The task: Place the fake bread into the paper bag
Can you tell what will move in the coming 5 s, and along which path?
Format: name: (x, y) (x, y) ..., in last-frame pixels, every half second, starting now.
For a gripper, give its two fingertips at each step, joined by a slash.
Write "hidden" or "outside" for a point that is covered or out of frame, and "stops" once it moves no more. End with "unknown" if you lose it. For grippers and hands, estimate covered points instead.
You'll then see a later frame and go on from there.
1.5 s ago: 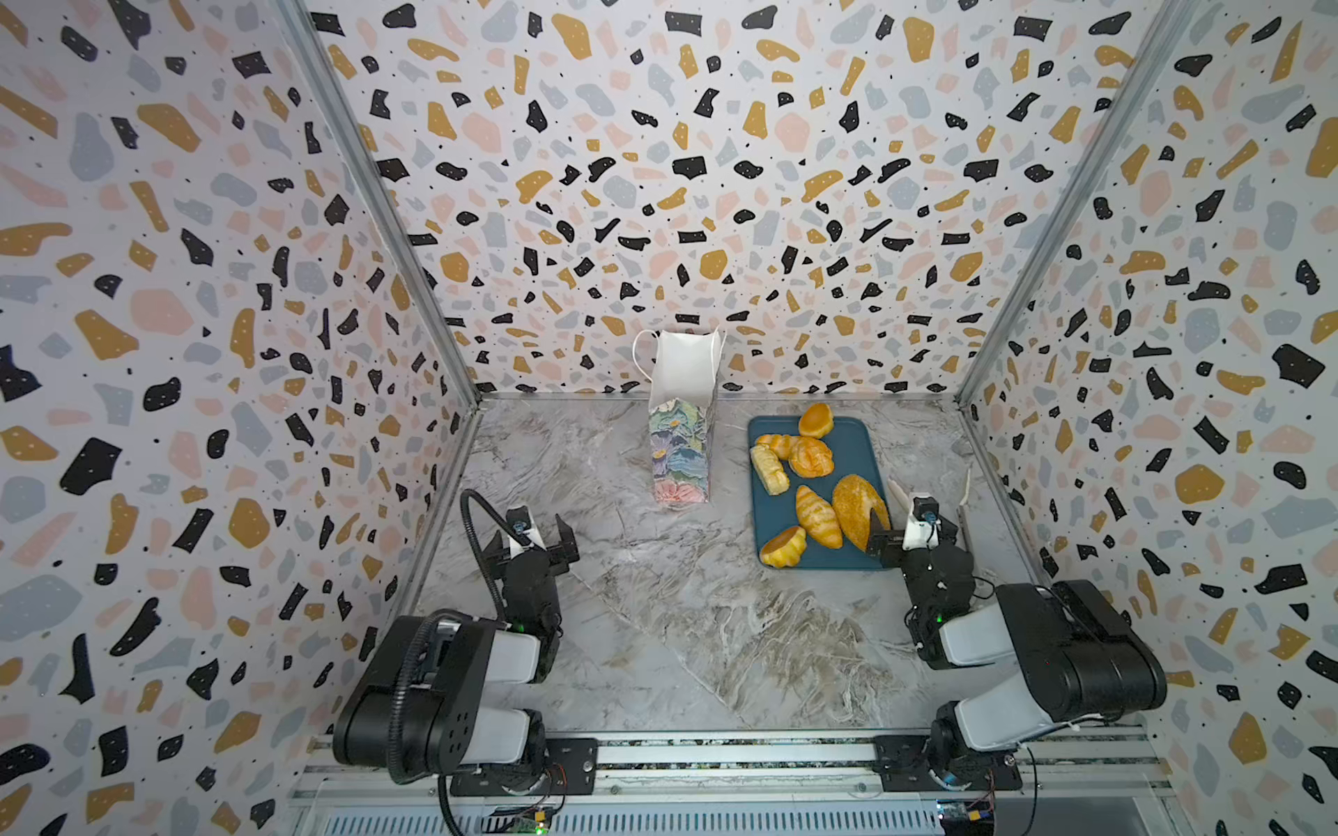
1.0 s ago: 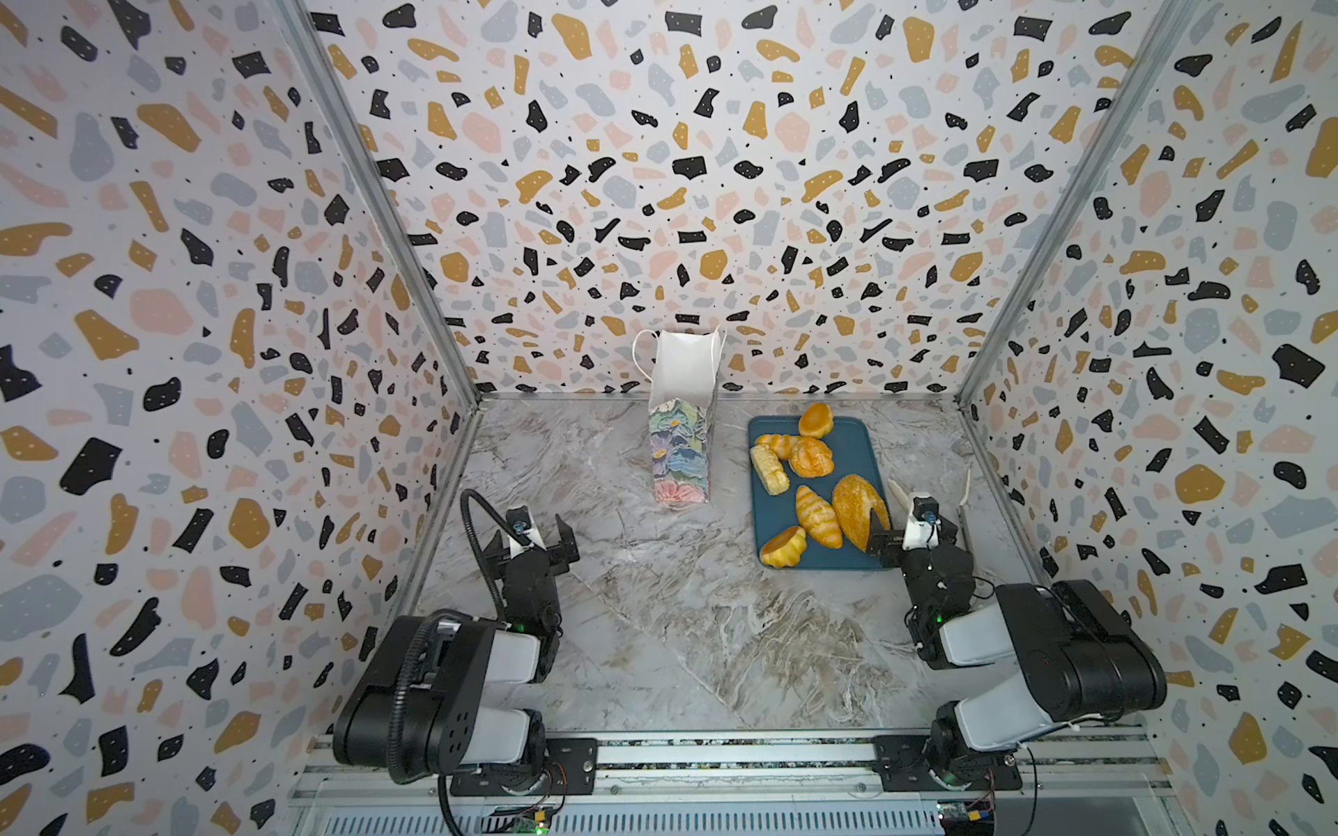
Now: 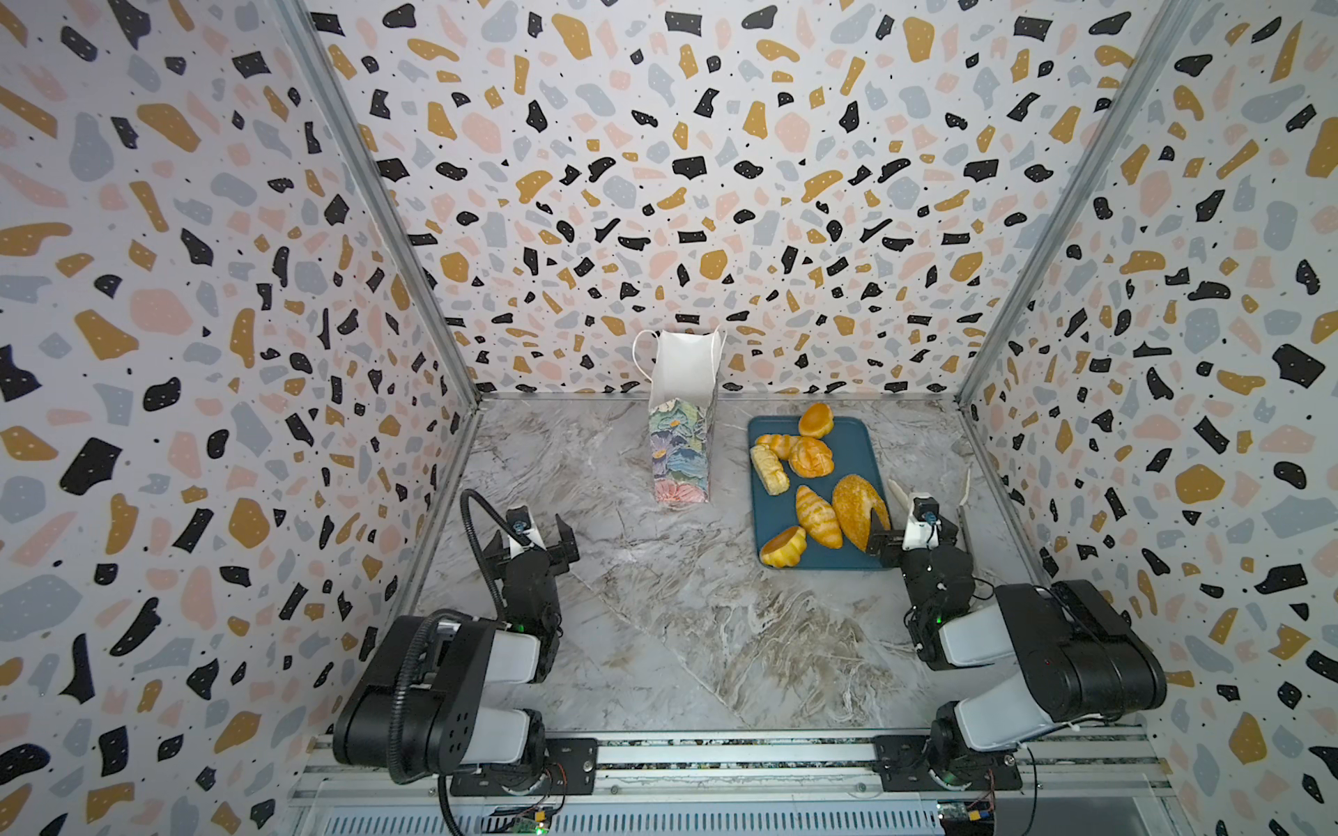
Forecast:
robot's left gripper: (505, 529)/(559, 516) (478, 529)/(531, 504) (455, 529)/(503, 490) (482, 496)/(528, 461) (487, 490)/(534, 456) (487, 485)/(531, 448) (509, 453)/(553, 419) (591, 378)/(637, 360) (635, 370)/(661, 362) (630, 368)/(666, 359) (640, 386)/(666, 381)
robot's right gripper: (874, 510)/(925, 510) (874, 503)/(927, 502) (884, 455)/(937, 459) (907, 453)/(958, 458) (924, 487)/(975, 485) (925, 507)/(974, 509) (926, 504)/(975, 506) (919, 491)/(968, 495) (919, 480)/(967, 484) stops

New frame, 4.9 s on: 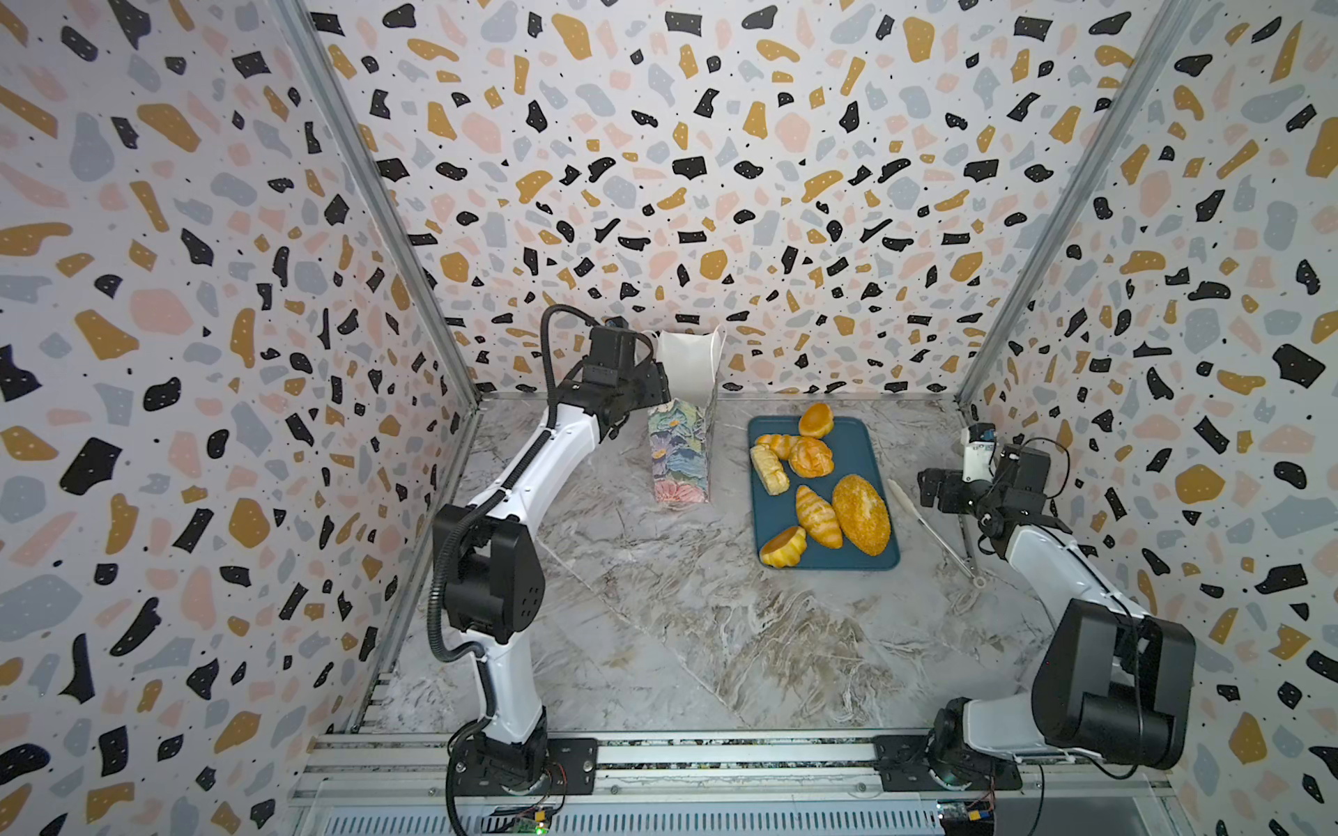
colorful paper bag: (682, 416) (682, 420) (682, 425) (688, 456) (695, 468) stops
robot's left gripper: (637, 386)/(670, 379) (653, 382)/(656, 381) (652, 384)/(652, 384) (656, 422)/(656, 422) (640, 445)/(667, 434) (638, 432)/(678, 415) (659, 396)/(684, 391) (658, 402)/(672, 401) (660, 393)/(661, 393) stops
robot's right gripper: (921, 475)/(969, 480) (921, 475)/(969, 480) (922, 476)/(971, 482) (923, 474)/(972, 479) (922, 475)/(971, 481) (919, 476)/(967, 482) (928, 473)/(979, 478) (938, 488)/(993, 494) (938, 522)/(991, 531) (923, 535)/(972, 541) (922, 531)/(971, 536)

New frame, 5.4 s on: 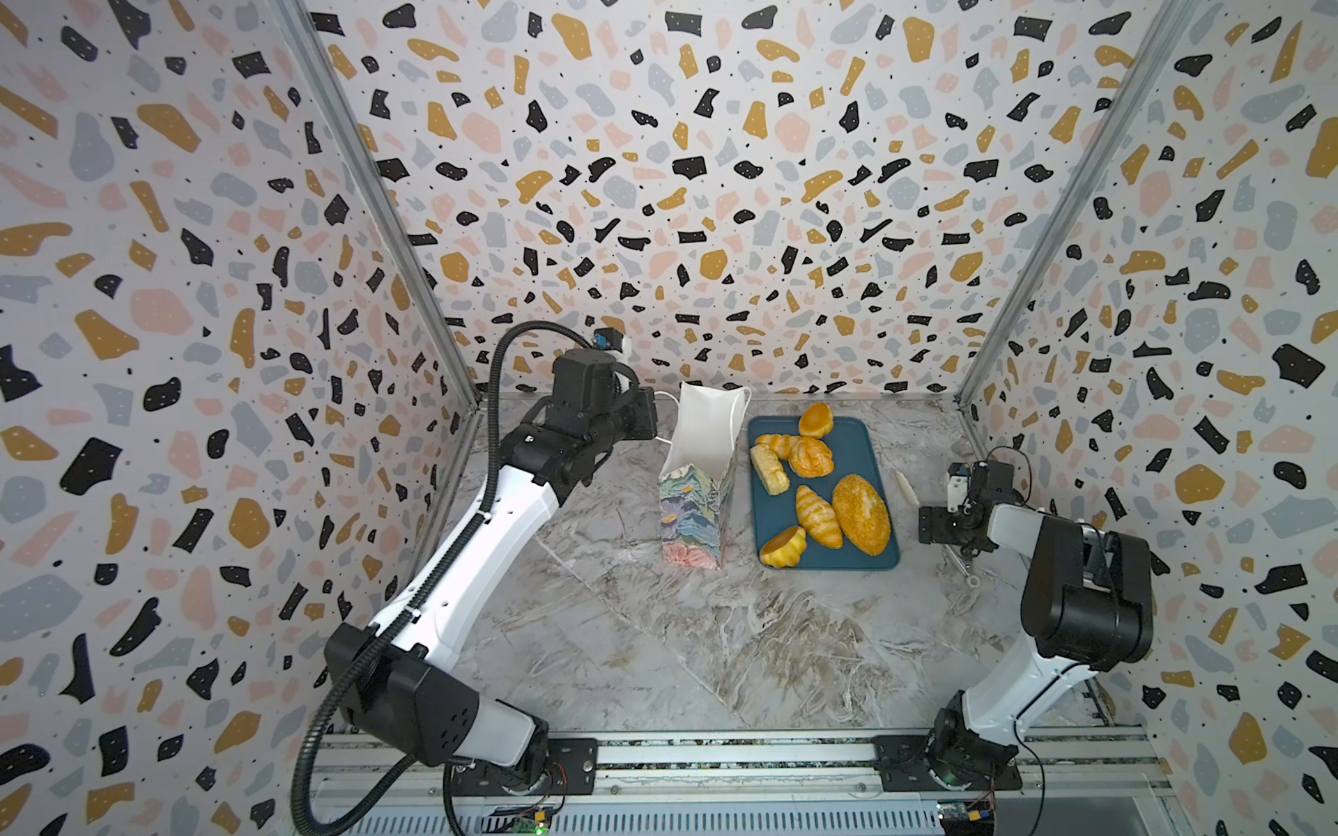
white-tipped tongs: (949, 522) (951, 522) (947, 521) (944, 520) (943, 520) (943, 520) (943, 520) (938, 517) (926, 496) (913, 475) (913, 484)
robot's right gripper: (922, 528)/(965, 533) (922, 521)/(963, 534) (918, 515)/(962, 535) (918, 519)/(968, 529) (919, 528)/(968, 537) (924, 524)/(969, 534) (922, 525)/(961, 535) (918, 525)/(952, 533) (916, 503)/(951, 512) (892, 485)/(923, 492) (888, 498)/(919, 505)

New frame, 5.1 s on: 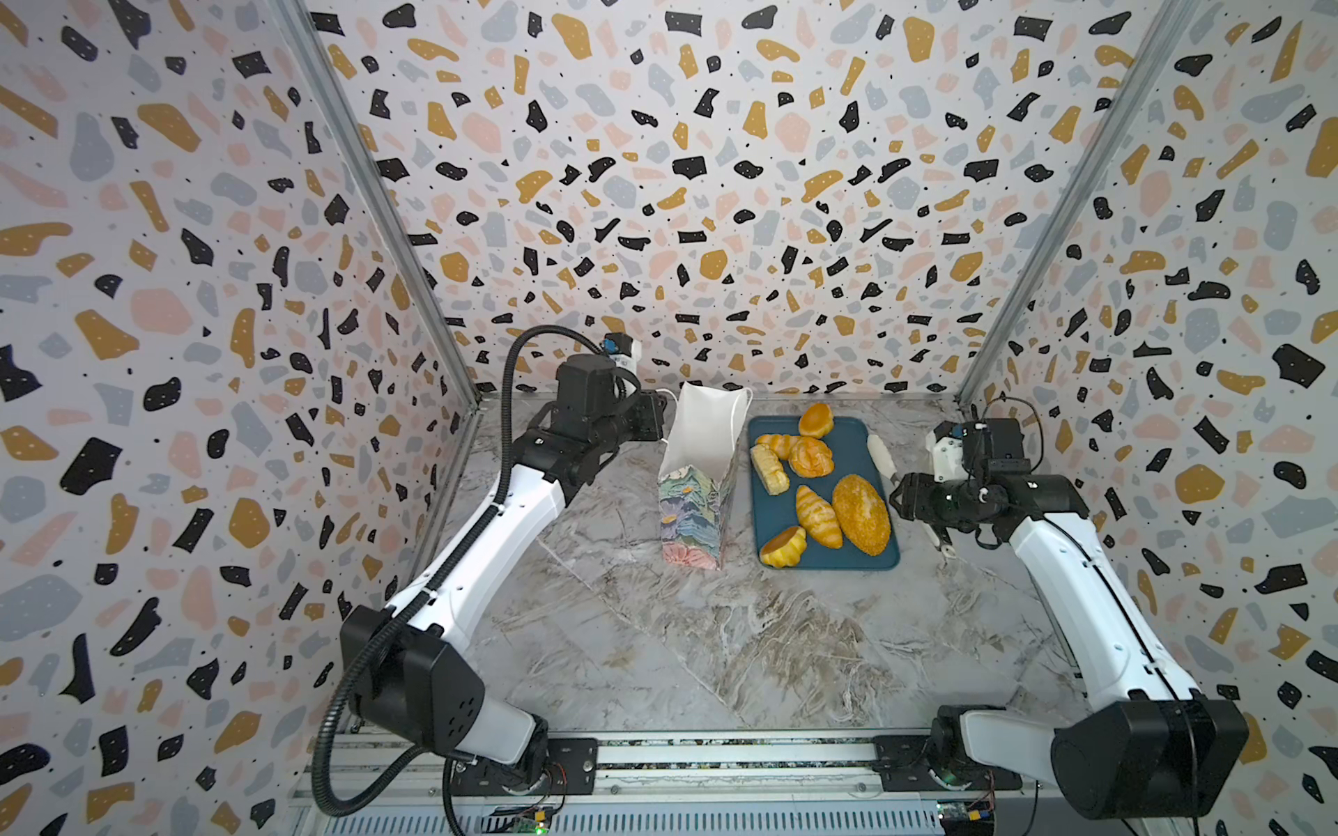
large oval bread loaf: (861, 514) (861, 514) (861, 514) (861, 514) (861, 514) (861, 514) (861, 514) (861, 512) (860, 499) (856, 476) (850, 451)
white-tipped tongs: (914, 487) (907, 512) (898, 514) (888, 516) (878, 518) (878, 518) (875, 518) (880, 516) (880, 505) (880, 489) (877, 472)
robot's right gripper: (891, 499)/(922, 506) (887, 523)/(918, 529) (881, 539)/(916, 541) (874, 530)/(908, 530) (865, 535)/(898, 533) (864, 536)/(896, 534) (865, 537)/(891, 536) (866, 535)/(885, 535) (868, 523)/(886, 524) (866, 504)/(883, 506) (862, 481)/(877, 483)

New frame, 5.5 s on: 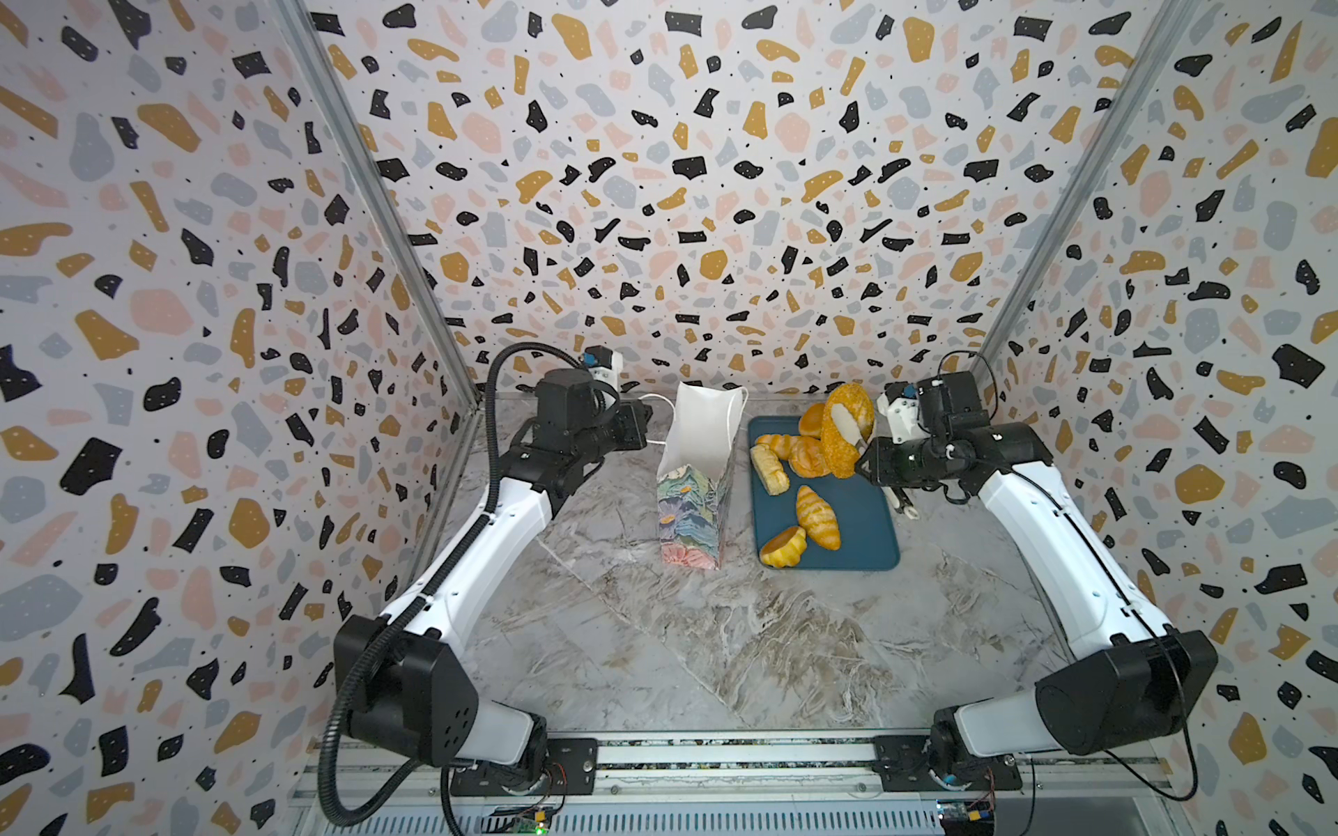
large oval bread loaf: (845, 428) (829, 396) (814, 364) (773, 344) (725, 328) (694, 333) (674, 349) (691, 377) (705, 385) (708, 398) (713, 396)
white-tipped tongs: (874, 456) (859, 428) (843, 401) (805, 386) (761, 374) (732, 380) (712, 395) (726, 424) (736, 433) (738, 443) (739, 443)
robot's right gripper: (855, 468)/(870, 469) (844, 451)/(857, 453) (825, 412)/(838, 412) (783, 395)/(795, 394) (747, 391)/(758, 388) (714, 394)/(725, 390) (695, 412)/(706, 408) (712, 436)/(723, 433) (721, 448)/(732, 444) (722, 458)/(738, 453) (727, 455)/(750, 449)

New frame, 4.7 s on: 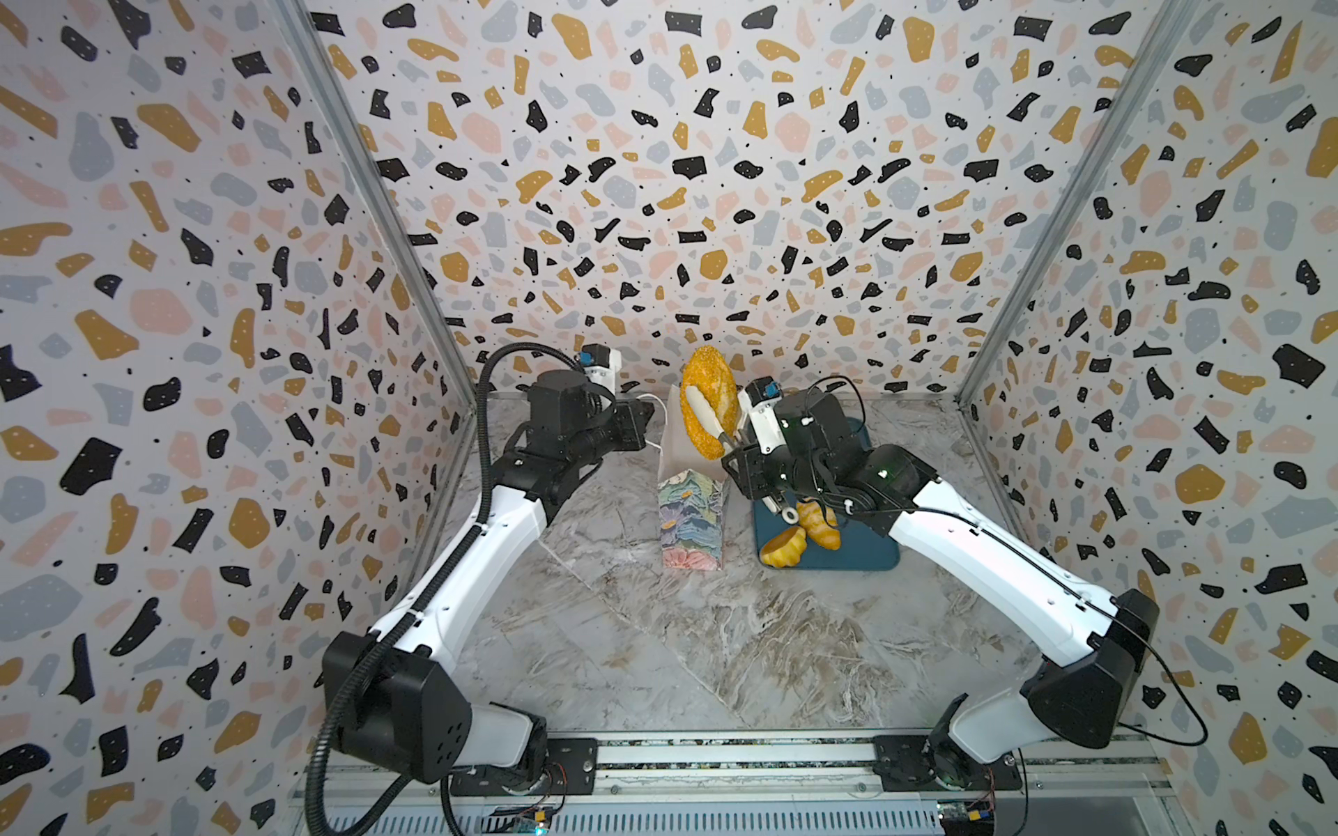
large oval bread loaf: (709, 403) (713, 405) (700, 483) hidden hidden hidden hidden hidden hidden hidden hidden
white-tipped tongs: (738, 447) (740, 440) (744, 433) (762, 422) (799, 421) (821, 443) (834, 481) (844, 516) (841, 537) (834, 556) (826, 571)
robot's right gripper: (724, 461)/(745, 455) (728, 453)/(753, 447) (726, 446)/(751, 441) (743, 431)/(768, 427) (782, 424)/(807, 422) (802, 458)/(828, 457) (812, 505)/(838, 505) (830, 519)/(857, 524) (826, 549)/(852, 555) (818, 565)/(842, 573) (810, 580)/(834, 588)

